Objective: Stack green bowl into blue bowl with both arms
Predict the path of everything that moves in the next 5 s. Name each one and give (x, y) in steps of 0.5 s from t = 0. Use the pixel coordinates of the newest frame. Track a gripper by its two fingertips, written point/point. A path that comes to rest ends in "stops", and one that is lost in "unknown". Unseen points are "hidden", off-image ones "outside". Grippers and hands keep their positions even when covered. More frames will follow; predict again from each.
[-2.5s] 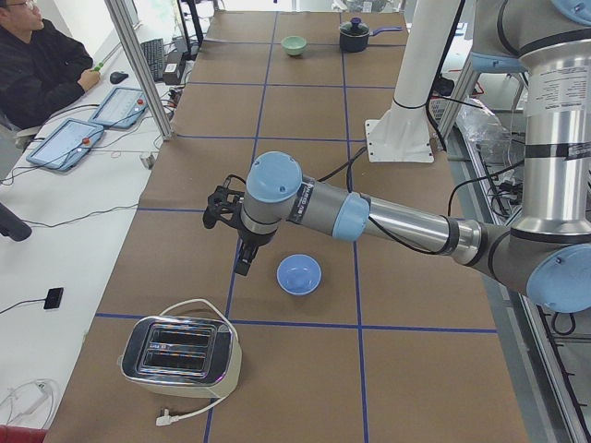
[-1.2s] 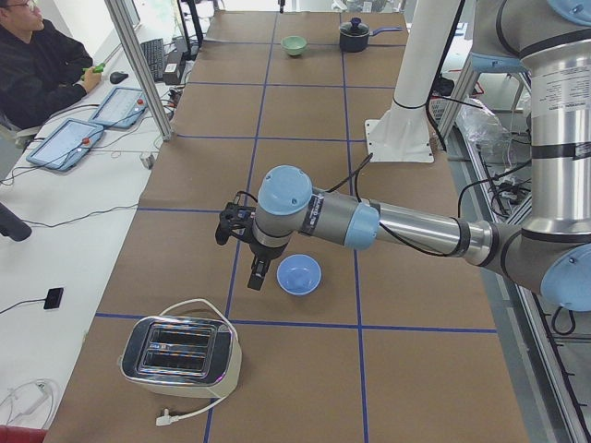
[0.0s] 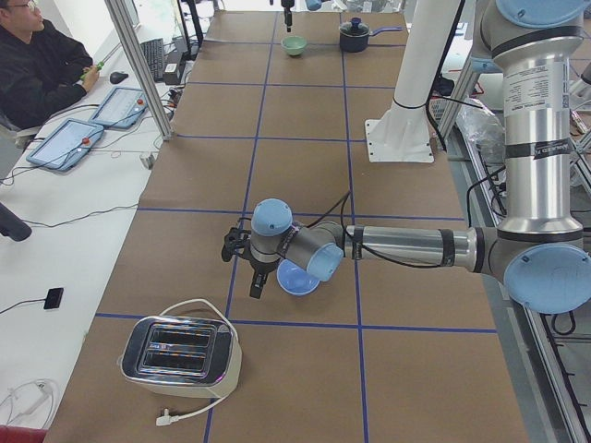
blue bowl: (299, 275) (299, 275) (299, 275) (299, 275) (299, 275) (299, 275) (299, 275) (296, 274) (292, 261) (284, 218) (277, 176)
green bowl: (294, 45) (294, 45) (294, 45) (294, 45) (294, 45) (294, 45) (294, 45) (291, 46) (286, 46) (275, 44) (263, 43)
robot's left gripper: (257, 293)/(266, 265) (259, 297)/(268, 270) (267, 298)/(275, 271) (278, 299)/(286, 273) (283, 299)/(290, 273) (285, 303)/(291, 277) (286, 304)/(293, 281) (288, 298)/(290, 289) (289, 291)/(289, 290) (286, 255)/(287, 254) (275, 195)/(275, 194)
robot's right gripper: (292, 34)/(290, 27) (292, 36)/(290, 29) (292, 38)/(290, 30) (291, 40)/(289, 32) (290, 42)/(287, 35) (290, 44)/(288, 36) (291, 44)/(289, 37) (290, 44)/(290, 41) (289, 43)/(289, 42) (280, 43)/(280, 43) (268, 40)/(268, 39)

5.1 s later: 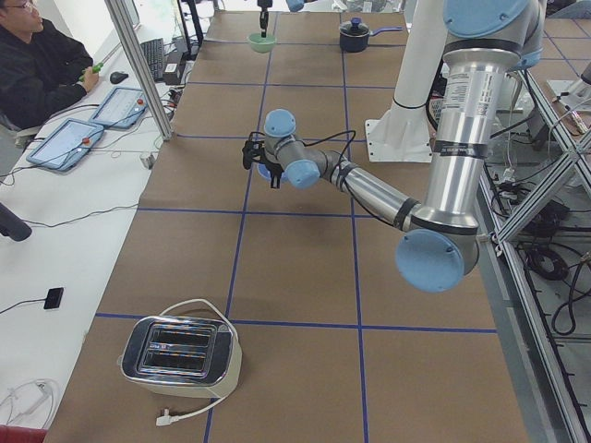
blue bowl: (275, 168) (283, 135) (285, 124) (284, 127) (286, 128) stops
green bowl: (261, 42) (261, 52) (260, 60) (260, 65) (260, 66) (260, 66) (260, 66) hidden hidden hidden (295, 118)
robot's left gripper: (275, 186)/(276, 184) (286, 143)/(286, 142) (284, 135)/(284, 134) (284, 141)/(284, 141) (288, 142)/(288, 141) (289, 143)/(289, 142) (289, 145)/(289, 134) (276, 144)/(278, 125) (254, 159)/(260, 138) (240, 199)/(252, 176) (240, 220)/(253, 195)
robot's right gripper: (266, 40)/(266, 40) (264, 47)/(264, 47) (265, 60)/(265, 60) (264, 62)/(264, 62) (264, 63)/(264, 63) (264, 63)/(264, 63) (265, 65)/(265, 64) (268, 72)/(269, 72) (281, 90)/(281, 90) (292, 104)/(292, 104) (298, 112)/(298, 112)

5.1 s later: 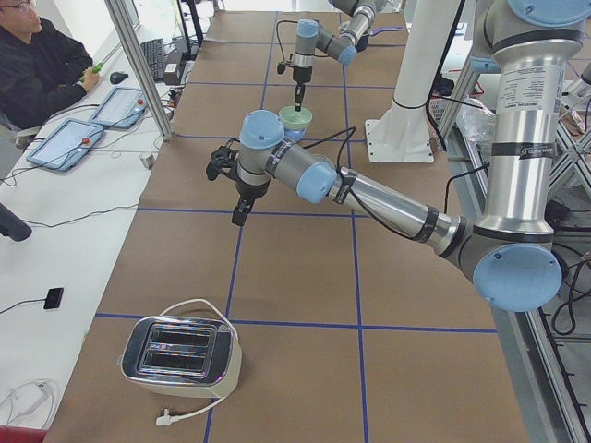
robot's left gripper: (241, 223)/(254, 197) (244, 237)/(258, 210) (247, 248)/(262, 221) (247, 248)/(262, 221) (247, 249)/(262, 221) (247, 249)/(262, 222) (247, 249)/(262, 222) (247, 249)/(262, 222) (247, 249)/(262, 222) (246, 249)/(261, 221) (243, 261)/(259, 232)
robot's right gripper: (298, 112)/(298, 112) (294, 114)/(295, 114) (289, 114)/(289, 114) (288, 116)/(288, 115) (289, 116)/(289, 116) (290, 117)/(291, 117) (291, 118)/(291, 117) (291, 118)/(291, 118) (289, 120)/(291, 116) (277, 107)/(280, 101) (257, 77)/(259, 71)

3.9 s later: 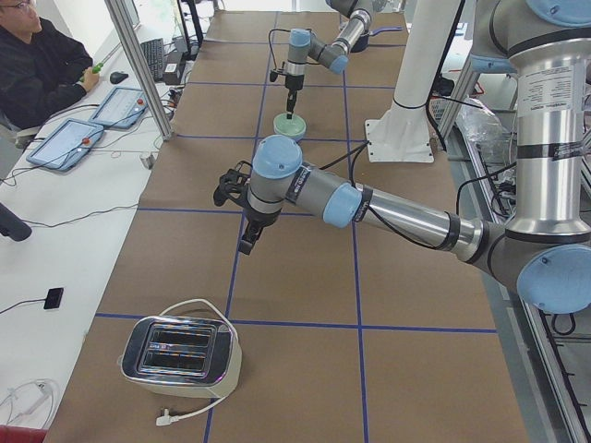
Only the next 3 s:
robot's left gripper: (247, 249)/(262, 222) (246, 249)/(261, 221) (244, 256)/(260, 227) (240, 281)/(256, 250) (230, 303)/(247, 271) stops
robot's right gripper: (289, 120)/(291, 117) (282, 114)/(285, 107) (262, 87)/(265, 81) (248, 56)/(249, 49) (244, 27)/(243, 20) (253, 14)/(253, 8) (260, 10)/(261, 3)

